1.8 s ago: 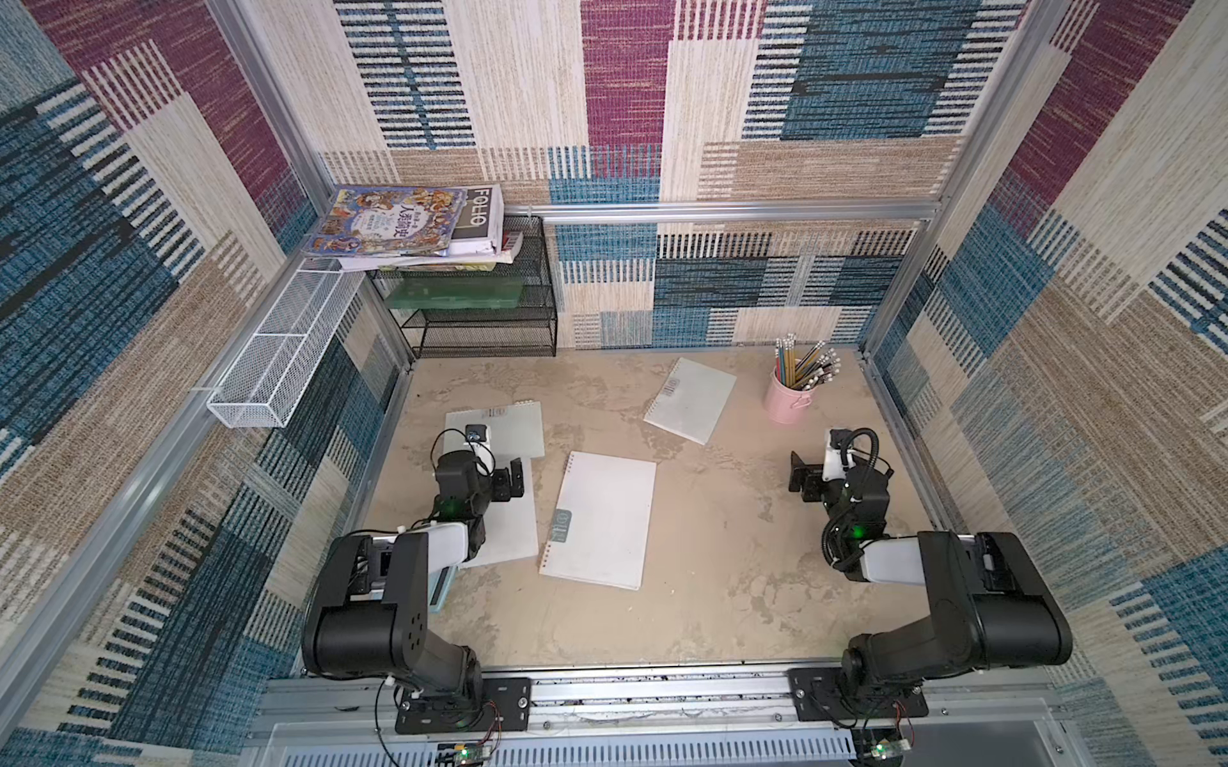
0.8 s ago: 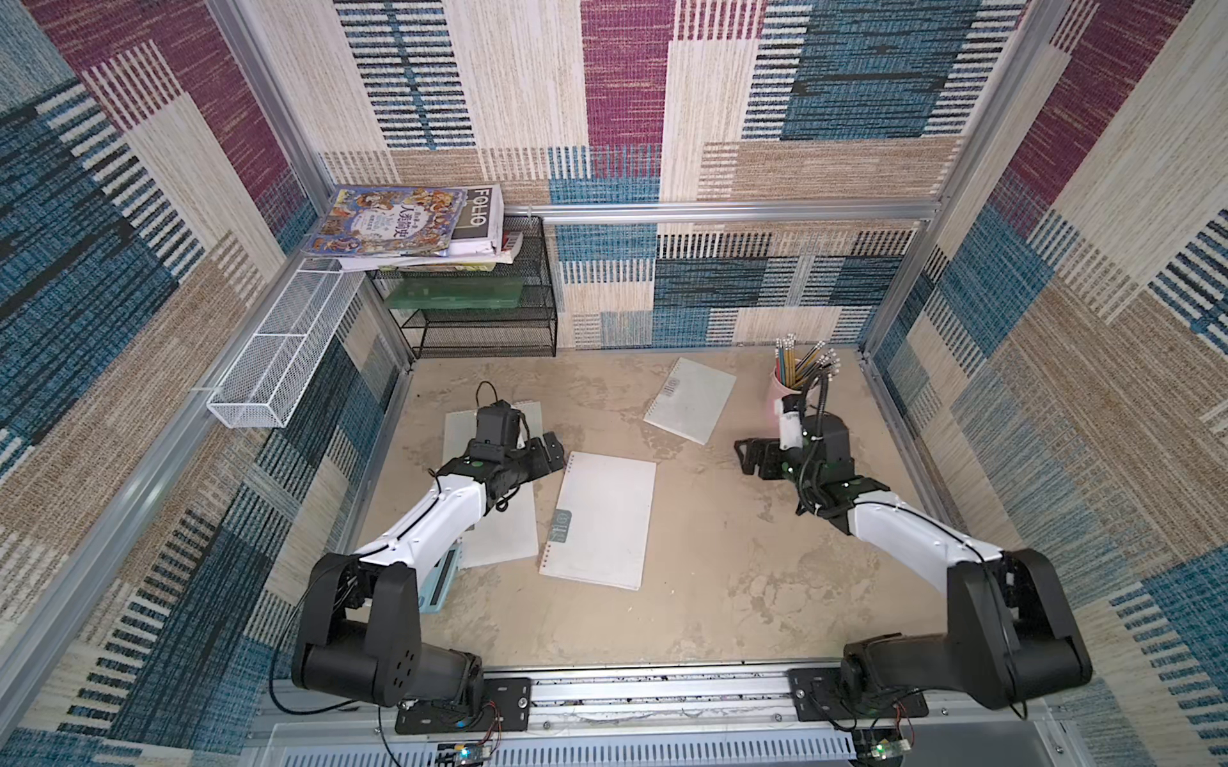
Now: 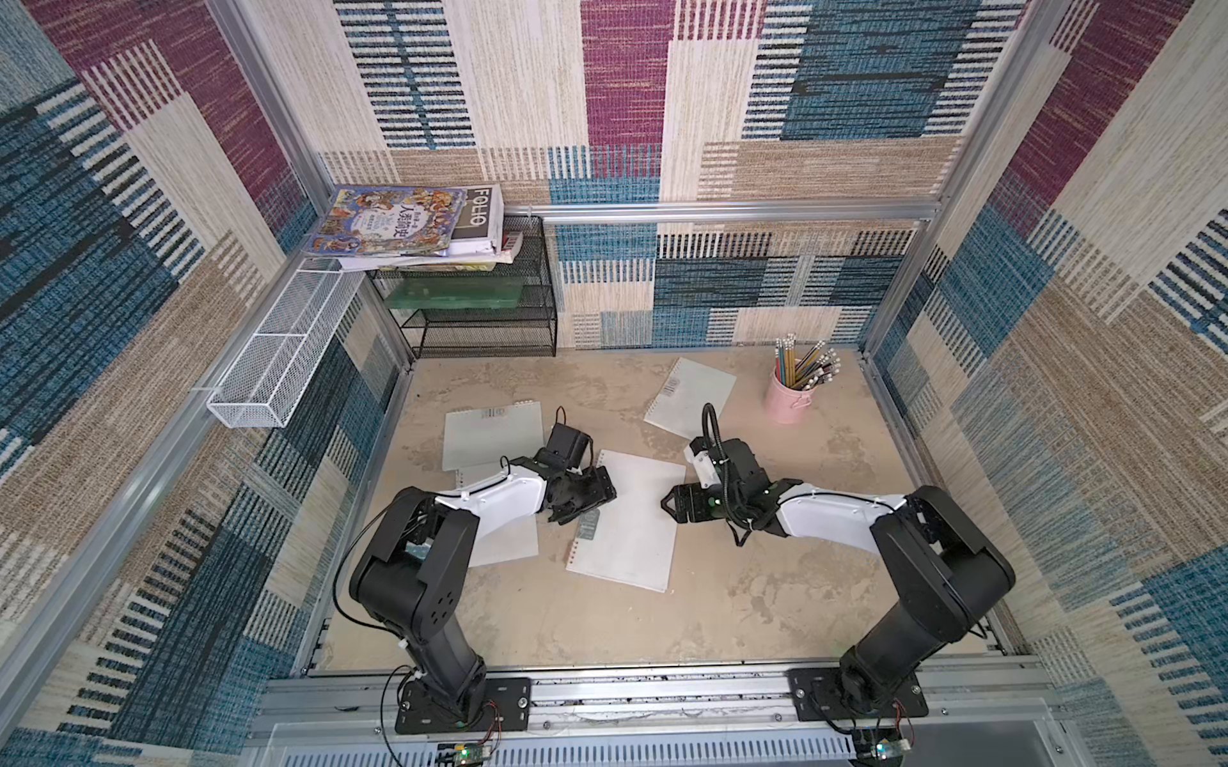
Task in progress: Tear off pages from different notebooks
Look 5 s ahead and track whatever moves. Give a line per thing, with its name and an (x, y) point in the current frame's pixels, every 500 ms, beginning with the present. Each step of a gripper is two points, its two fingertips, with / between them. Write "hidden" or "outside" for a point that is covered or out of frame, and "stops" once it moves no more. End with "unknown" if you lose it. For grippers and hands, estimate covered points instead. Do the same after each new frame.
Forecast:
large white spiral notebook: (627, 520) (643, 510) (651, 504) (644, 502) (634, 499) (631, 500) (628, 500) (622, 500) (612, 500) stops
robot's left gripper: (584, 511)/(616, 494) (601, 507)/(629, 489) (605, 510)/(634, 489) (597, 507)/(629, 478) (584, 502)/(615, 472) (579, 506)/(612, 476) (565, 498)/(594, 465) (554, 463)/(574, 428) (555, 458)/(577, 427) (548, 466)/(559, 452) (548, 472)/(559, 459)
robot's right gripper: (664, 503)/(694, 499) (672, 479)/(687, 480) (669, 466)/(682, 465) (654, 464)/(668, 460) (642, 466)/(658, 459) (641, 472)/(655, 468) (602, 474)/(614, 465) (574, 489)/(586, 473) (561, 513)/(568, 486) (652, 505)/(675, 498) (667, 496)/(694, 495)

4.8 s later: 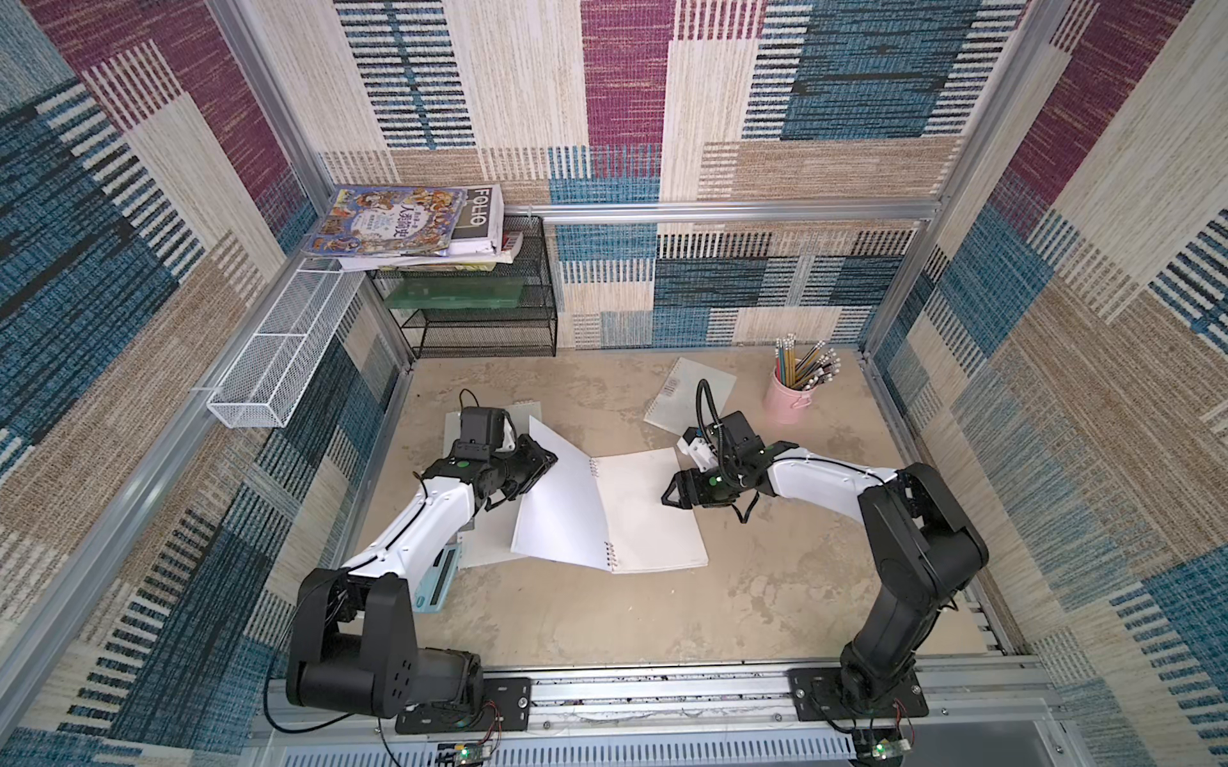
cream notebook page: (650, 510) (650, 508) (645, 504) (645, 499) (646, 499) (631, 502) (634, 497) (651, 484) stops
robot's left gripper: (548, 468)/(557, 458) (550, 476)/(563, 460) (551, 475)/(565, 459) (553, 478)/(566, 461) (552, 484)/(568, 464) (530, 487)/(563, 454) (523, 496)/(556, 463) (507, 481)/(544, 448) (592, 439)/(623, 411) (630, 433)/(651, 416) (641, 436)/(643, 435)
robot's right gripper: (663, 500)/(688, 499) (672, 501)/(692, 501) (660, 492)/(682, 487) (657, 486)/(666, 484) (644, 486)/(653, 484) (640, 499)/(650, 494) (644, 494)/(645, 494) (667, 477)/(668, 477) (648, 483)/(650, 482) (655, 474)/(656, 473) (656, 473)/(672, 467)

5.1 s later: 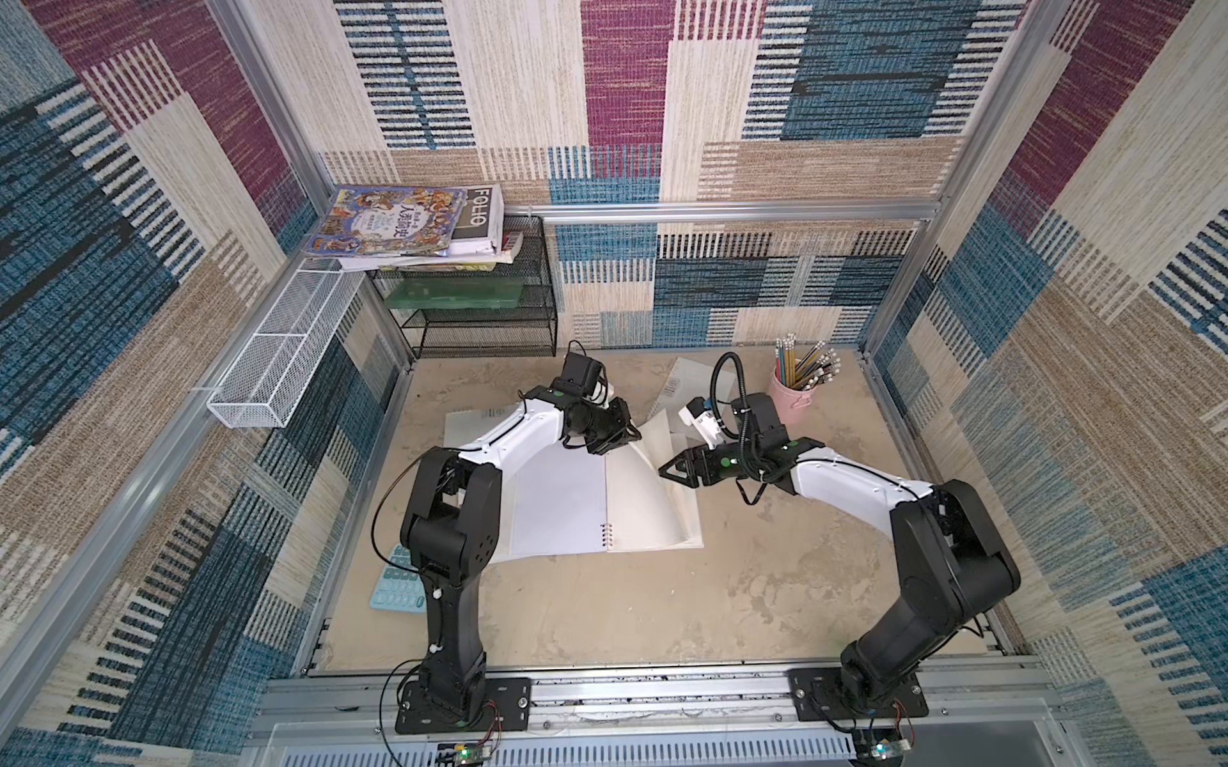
large white spiral notebook: (599, 495) (601, 497) (597, 495) (579, 489) (568, 491) stops
cream notebook page: (647, 487) (640, 495) (640, 494) (625, 491) (616, 491) stops
robot's left gripper: (639, 438)/(641, 436) (632, 441)/(634, 439) (634, 442)/(635, 441) (631, 449)/(638, 443) (625, 458)/(639, 444) (612, 465)/(643, 439) (611, 434)/(642, 409) stops
robot's right gripper: (659, 471)/(675, 465) (666, 462)/(680, 461) (644, 475)/(655, 470) (653, 480)/(659, 477) (656, 482)/(658, 481) (643, 481)/(645, 481) stops

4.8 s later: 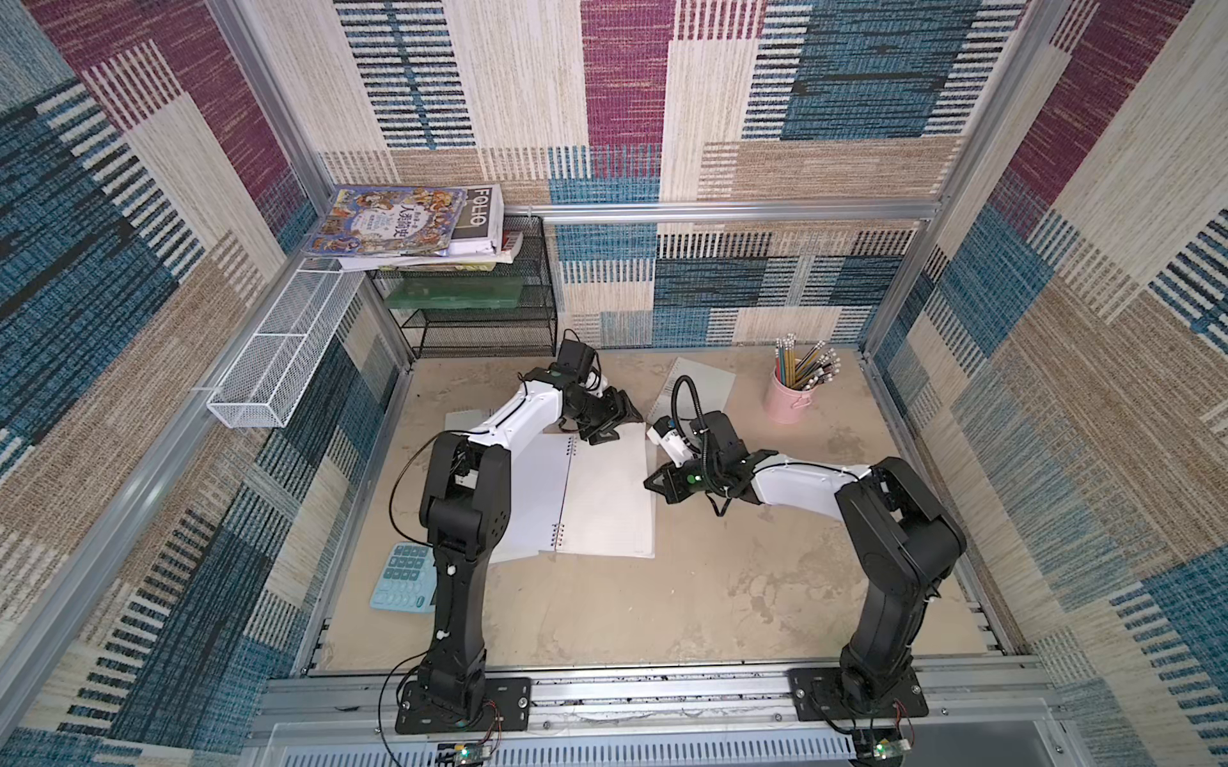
large white spiral notebook: (562, 491) (562, 491) (566, 493) (566, 493) (568, 494) (569, 494) (571, 492) (584, 492) (591, 495) stops
cream notebook page: (608, 491) (608, 491) (610, 491) (613, 491) (614, 492) (615, 491) (619, 488) (624, 487) (630, 496) (632, 502) (641, 503)
robot's left gripper: (621, 436)/(643, 419) (623, 436)/(643, 422) (624, 431)/(644, 418) (627, 433)/(638, 425) (626, 431)/(628, 430) (630, 436)/(631, 435) (601, 438)/(616, 422) (509, 477)/(542, 444) (507, 467)/(544, 440) (520, 454)/(553, 439) (536, 460)/(560, 447)
robot's right gripper: (646, 484)/(647, 483) (646, 483)/(647, 482) (647, 483)/(648, 483) (648, 483)/(649, 483) (653, 482)/(671, 469) (636, 478)/(649, 469) (635, 466)/(635, 466) (638, 449)/(639, 449) (652, 471)/(655, 469) (657, 481)/(661, 480) (658, 485)/(660, 484)

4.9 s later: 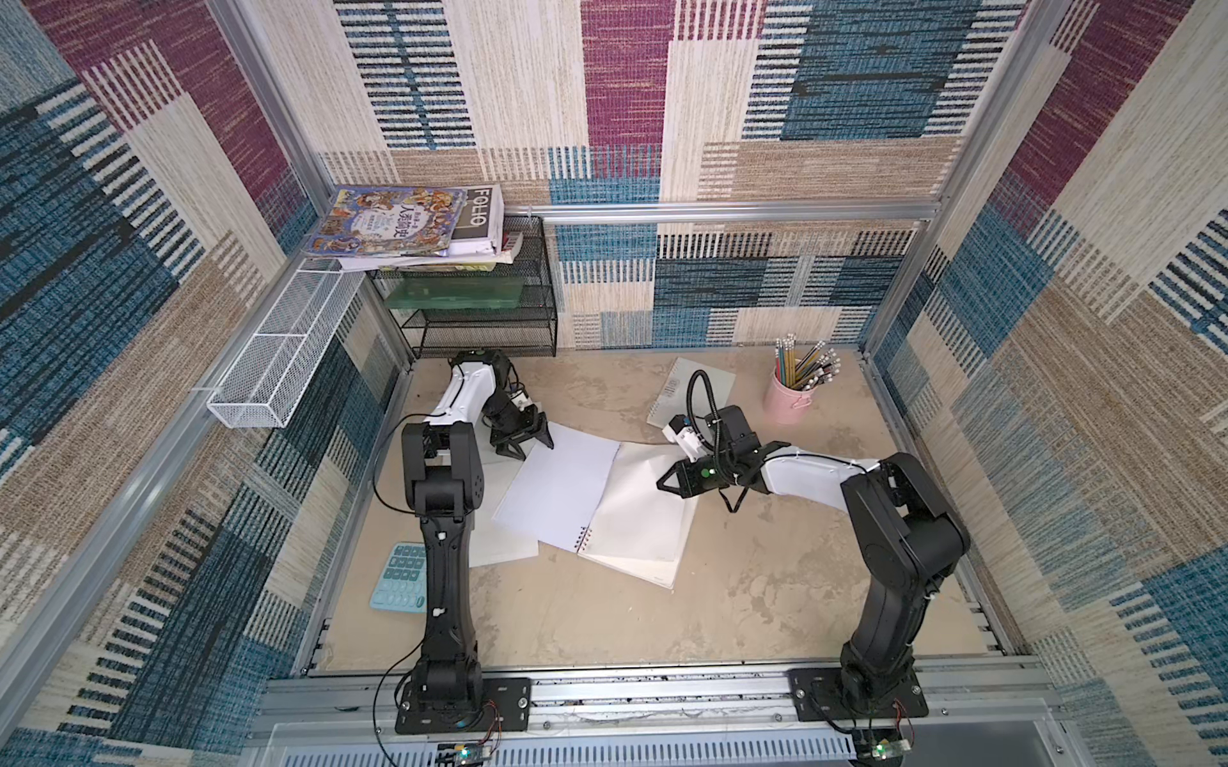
large white spiral notebook: (597, 499) (609, 500) (622, 502) (622, 506) (616, 506) (610, 499) (602, 512) (598, 515) (604, 490) (600, 485) (588, 474)
cream notebook page: (639, 502) (648, 505) (656, 508) (656, 506) (650, 506) (644, 498) (631, 517) (628, 523) (637, 493) (621, 505) (664, 516)
robot's left gripper: (529, 459)/(555, 447) (555, 450)/(569, 435) (571, 446)/(577, 437) (562, 450)/(564, 449) (551, 459)/(552, 458) (535, 451)/(536, 449) (531, 458)/(532, 457) (528, 460)/(529, 459) (525, 447)/(526, 446) (518, 446)/(519, 445) (505, 439)/(505, 438)
robot's right gripper: (658, 484)/(660, 484) (659, 486)/(661, 485) (661, 487)/(663, 486) (652, 468)/(665, 465) (636, 464)/(642, 463) (619, 445)/(620, 445) (598, 493)/(598, 492) (605, 512)/(606, 512) (602, 471)/(603, 470) (597, 519)/(598, 518) (640, 515)/(640, 514)

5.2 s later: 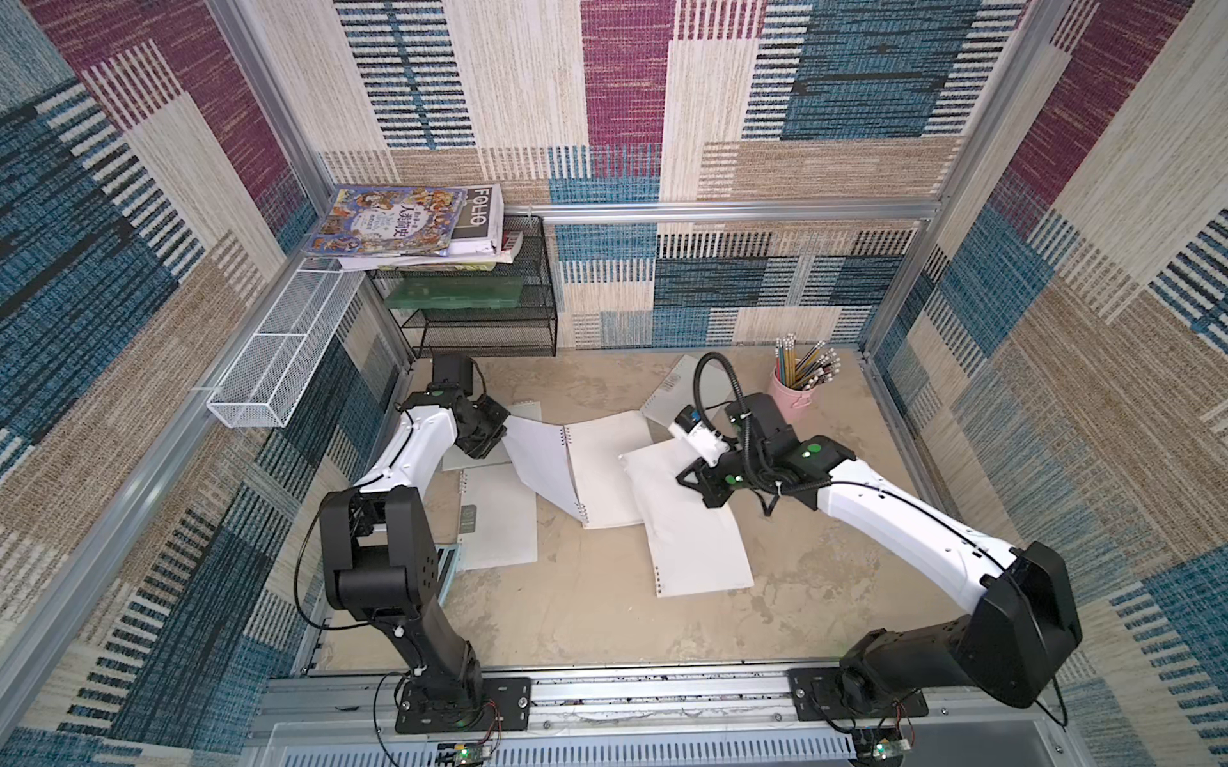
large white spiral notebook: (585, 470) (593, 468) (598, 470) (600, 472) (602, 474) (606, 475) (606, 476) (600, 449) (594, 420) (585, 395) (585, 395)
cream notebook page: (687, 518) (791, 510) (794, 518) (805, 525) (827, 534) (893, 551) (905, 558) stops
robot's left gripper: (503, 433)/(504, 432) (520, 420)/(521, 419) (529, 416)/(530, 415) (528, 413)/(529, 413) (575, 408)/(586, 404) (573, 426)/(617, 407) (605, 528)/(652, 512) (616, 521)/(659, 503) (604, 465)/(643, 448) (609, 432)/(648, 417) (642, 394)/(677, 383)
robot's right gripper: (678, 481)/(678, 481) (814, 473)/(825, 476) (825, 445)/(879, 455) (706, 488)/(749, 488) (763, 503)/(807, 519) (740, 454)/(787, 459) (668, 410)/(708, 406) (661, 398)/(697, 392) (664, 425)/(696, 415) (667, 443)/(699, 434) (692, 442)/(726, 444)

